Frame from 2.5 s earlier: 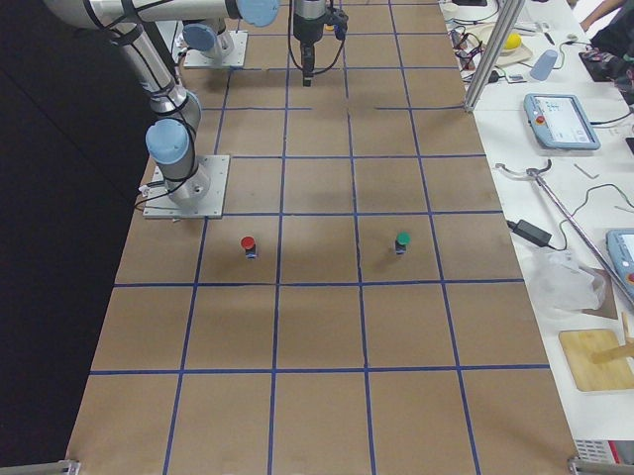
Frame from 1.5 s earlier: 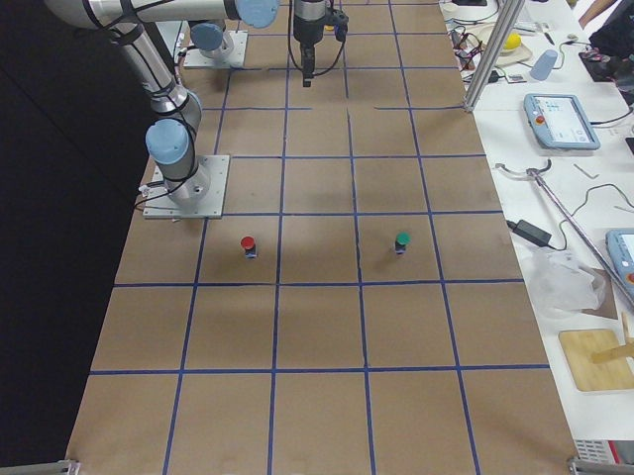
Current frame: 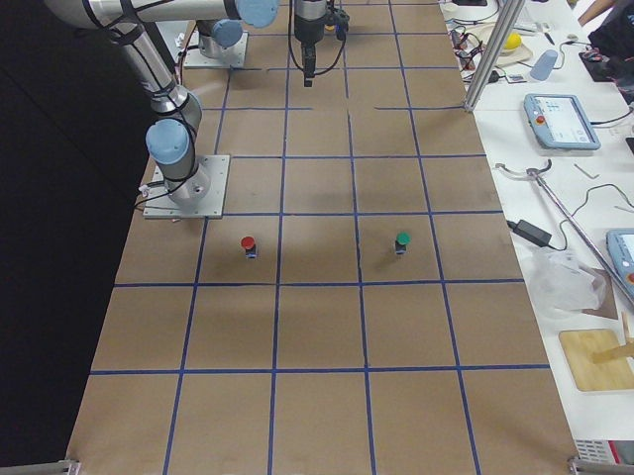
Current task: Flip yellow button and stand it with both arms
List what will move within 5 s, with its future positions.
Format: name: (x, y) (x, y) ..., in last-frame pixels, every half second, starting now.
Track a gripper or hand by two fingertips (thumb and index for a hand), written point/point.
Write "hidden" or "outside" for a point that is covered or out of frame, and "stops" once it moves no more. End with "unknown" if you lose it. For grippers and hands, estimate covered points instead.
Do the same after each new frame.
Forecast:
robot's left gripper: (327, 8)/(327, 18) (329, 12)/(330, 21) (330, 13)/(331, 20) (332, 13)/(332, 19) (347, 26)/(349, 29) (358, 33)/(361, 27) (346, 27)/(349, 15) (335, 28)/(337, 15) (337, 23)/(337, 9) stops
robot's right gripper: (306, 67)/(307, 86) (306, 67)/(307, 86) (306, 67)/(307, 86) (310, 61)/(306, 81) (325, 39)/(311, 61) (343, 21)/(320, 42) (356, 11)/(330, 30) (364, 17)/(339, 35) (360, 22)/(334, 38) (354, 20)/(327, 35) (350, 22)/(330, 33)

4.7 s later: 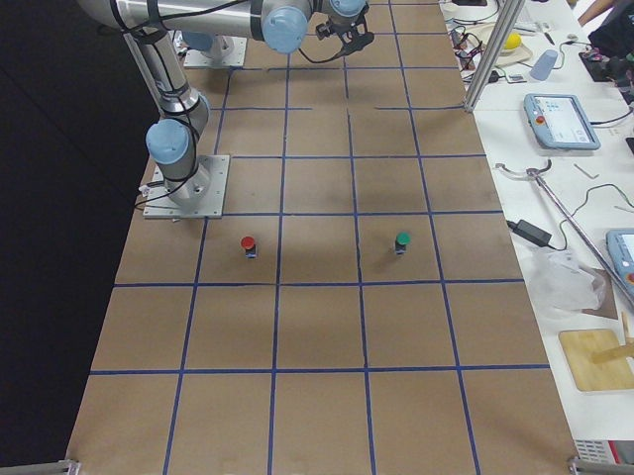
yellow push button: (322, 30) (323, 29) (324, 29) (327, 31) (331, 43) (339, 68) (345, 98) (351, 128) (351, 157) (346, 186) (342, 215)
robot's left gripper: (337, 20)/(337, 6) (337, 19)/(338, 5) (337, 20)/(338, 5) (338, 22)/outside (355, 11)/outside (366, 2)/outside outside outside outside/(346, 0) outside outside
robot's right gripper: (354, 20)/(327, 35) (347, 23)/(334, 31) (346, 24)/(335, 30) (348, 24)/(336, 30) (356, 31)/(344, 38) (355, 56)/(347, 66) (354, 92)/(353, 104) (362, 130)/(367, 139) (359, 161)/(367, 169) (348, 190)/(358, 196) (343, 210)/(354, 215)

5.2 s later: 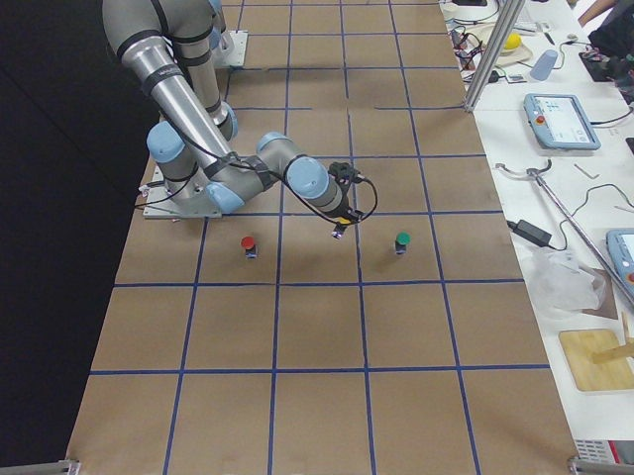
yellow push button: (340, 228) (336, 232) (332, 235) (328, 239) stops
human hand: outside outside outside outside outside (583, 28)/(586, 34) (588, 24)/(588, 29) (593, 20)/(590, 24) (593, 21)/(591, 25) (601, 14)/(600, 18) (594, 16)/(595, 22)
robot's right gripper: (341, 218)/(352, 223) (338, 223)/(348, 229) (333, 227)/(343, 233) (331, 228)/(342, 234) (327, 225)/(347, 237) (327, 208)/(347, 230) (331, 145)/(339, 170) (327, 79)/(324, 101) (315, 58)/(310, 77) (317, 65)/(311, 84) (316, 70)/(312, 88)

